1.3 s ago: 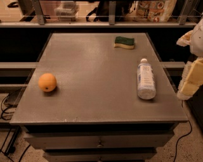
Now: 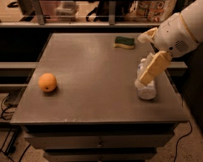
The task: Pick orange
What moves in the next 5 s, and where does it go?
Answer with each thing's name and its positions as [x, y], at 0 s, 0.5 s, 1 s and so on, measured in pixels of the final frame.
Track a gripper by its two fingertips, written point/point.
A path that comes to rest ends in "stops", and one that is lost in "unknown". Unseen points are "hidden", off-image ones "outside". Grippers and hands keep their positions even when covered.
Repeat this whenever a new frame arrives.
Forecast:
robot gripper with yellow fingers: [138, 85]/[139, 39] [133, 86]/[134, 41] [128, 87]/[129, 43] [104, 91]/[106, 48] [78, 93]/[82, 49] [69, 95]/[73, 52] [57, 96]/[62, 55] [48, 98]/[54, 58] [40, 99]/[47, 61] [37, 94]/[41, 71] [36, 90]/[39, 75]

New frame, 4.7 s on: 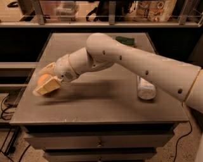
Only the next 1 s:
orange: [46, 83] [50, 81] [60, 71]
robot gripper with yellow fingers: [36, 93]/[39, 74] [39, 86]/[42, 72] [50, 75]/[52, 62]

